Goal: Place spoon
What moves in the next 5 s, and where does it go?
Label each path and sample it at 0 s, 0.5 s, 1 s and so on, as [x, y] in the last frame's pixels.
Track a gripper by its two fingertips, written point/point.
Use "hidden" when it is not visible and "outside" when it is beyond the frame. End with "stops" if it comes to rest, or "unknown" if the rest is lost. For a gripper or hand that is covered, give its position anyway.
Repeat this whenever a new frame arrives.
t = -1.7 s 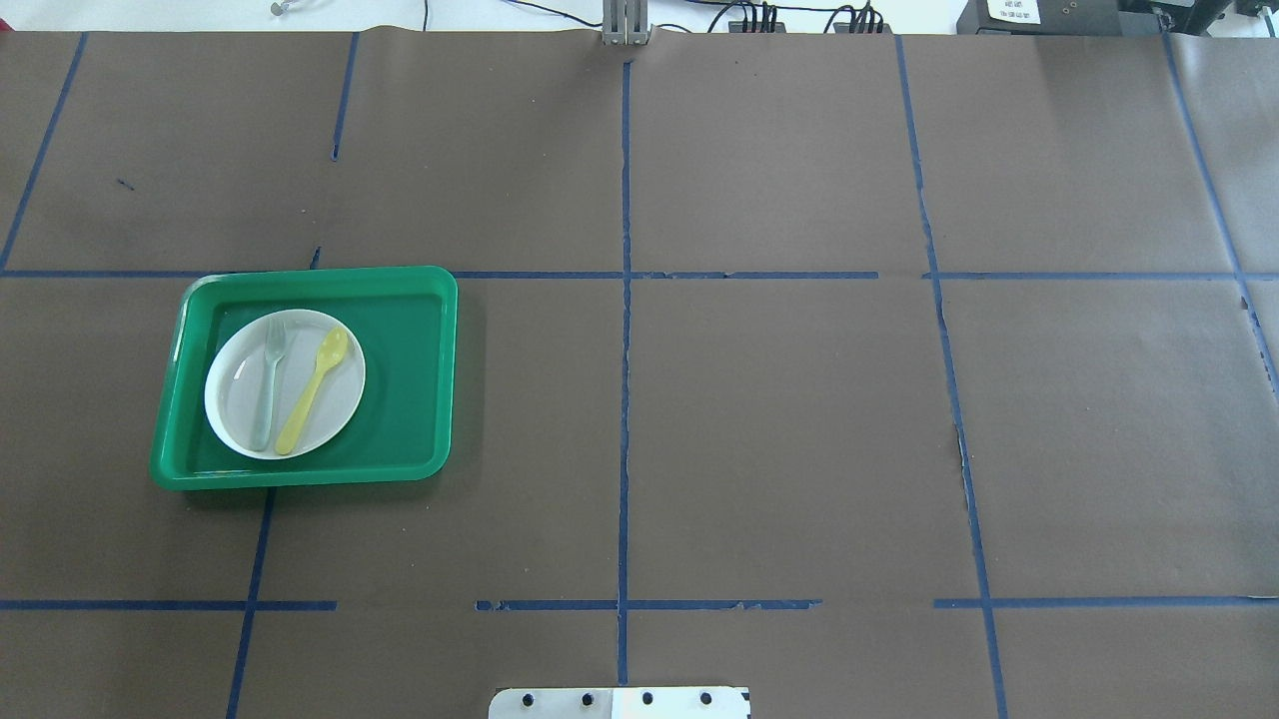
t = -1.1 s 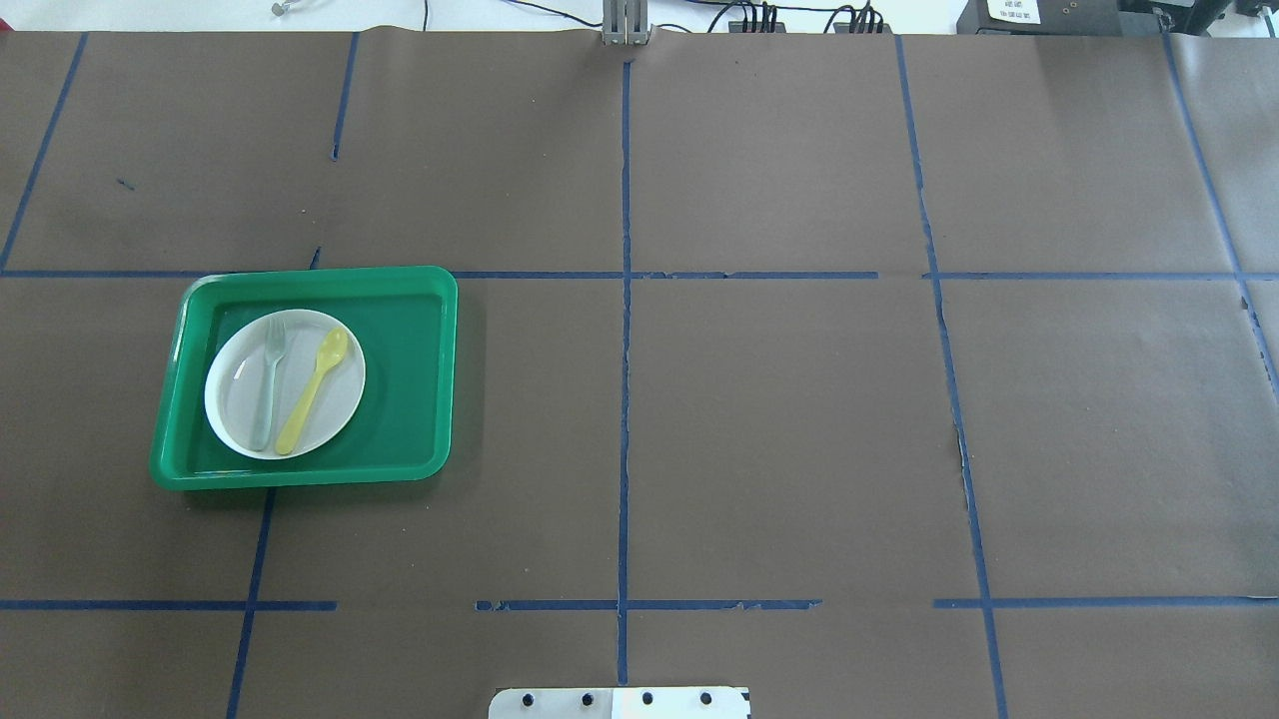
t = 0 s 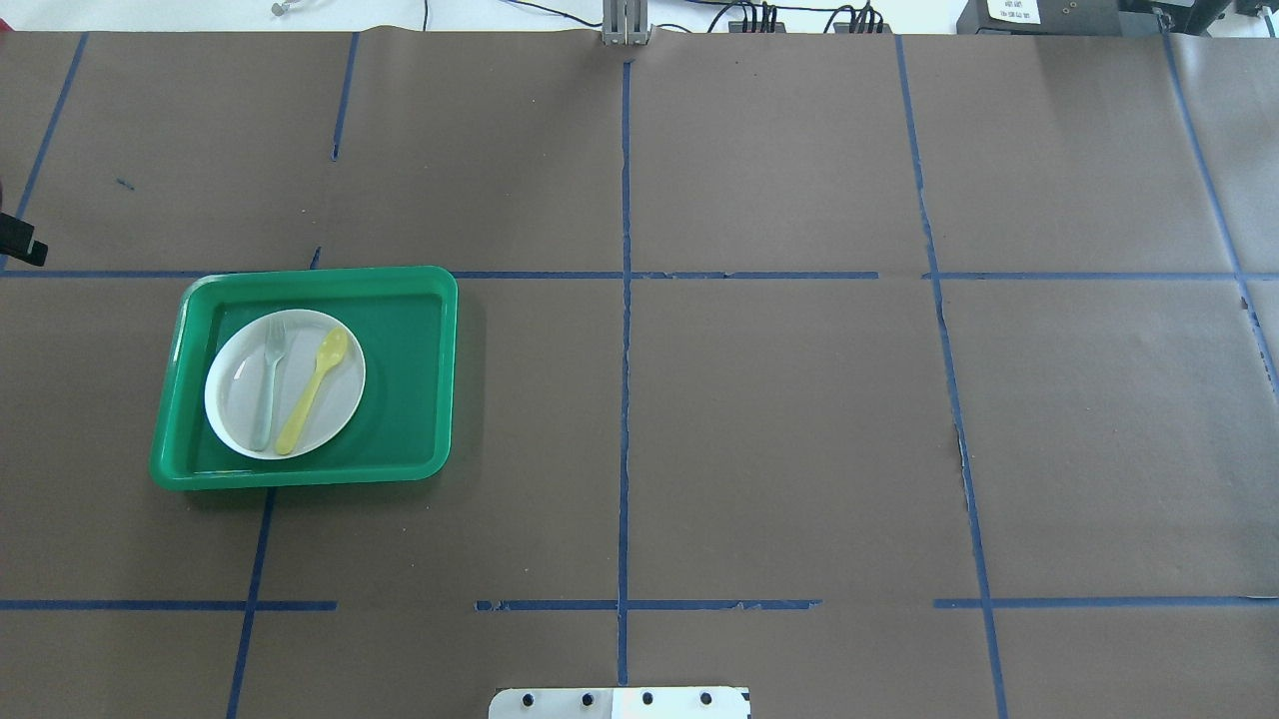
yellow plastic spoon: [314, 389] [314, 389] [314, 389] [314, 389] [314, 389] [314, 389] [314, 389] [313, 389] [304, 389] [291, 382] [302, 359]
robot's left gripper: outside/[41, 259] [123, 275]/[204, 283] [244, 341]/[319, 345] [278, 361]/[336, 365] [286, 363]/[338, 367] [289, 366]/[341, 369] [293, 379]/[344, 384] [292, 389]/[337, 393] [305, 396]/[317, 397] [283, 389]/[296, 390] [295, 368]/[309, 368]

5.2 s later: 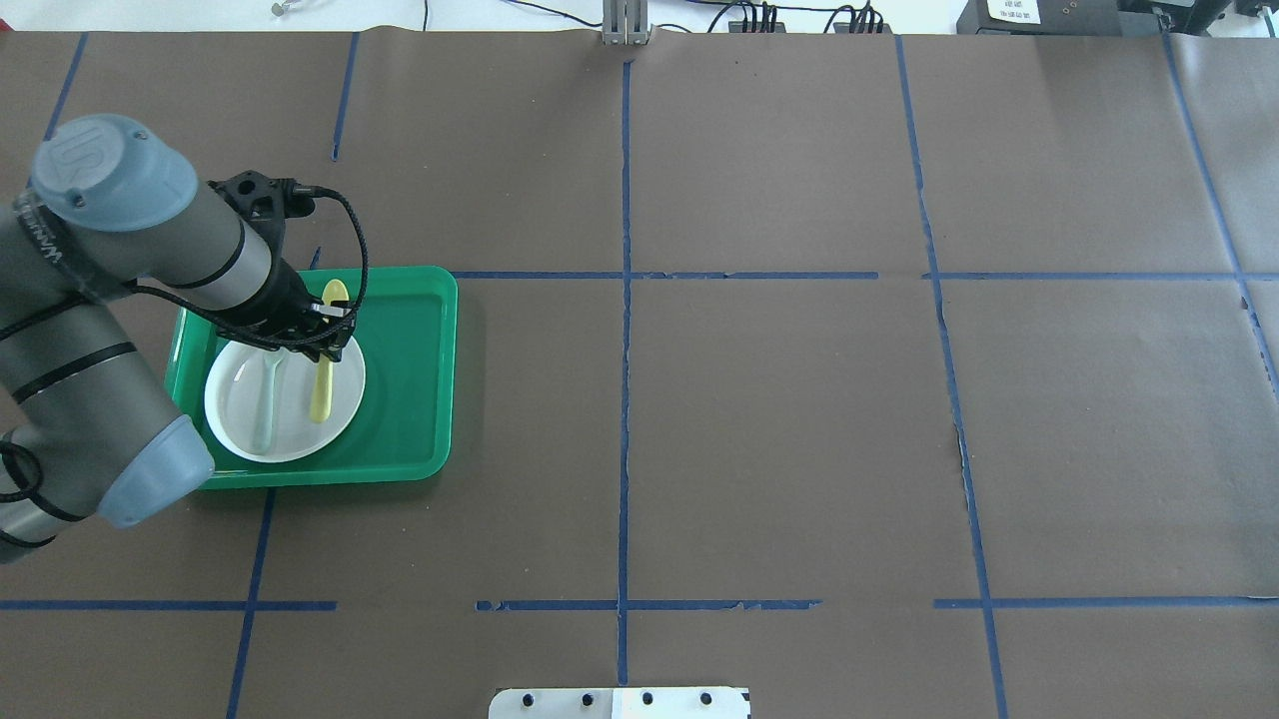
yellow plastic spoon: [328, 350] [382, 364] [402, 374] [400, 380] [400, 385] stops
robot's left gripper: [324, 358]/[338, 358] [391, 371]/[404, 369] [400, 382]/[412, 380] [394, 386]/[407, 385] [394, 392]/[407, 391] [384, 393]/[420, 389] [363, 360]/[416, 354] [262, 248]/[347, 242] [75, 181]/[163, 200] outside outside

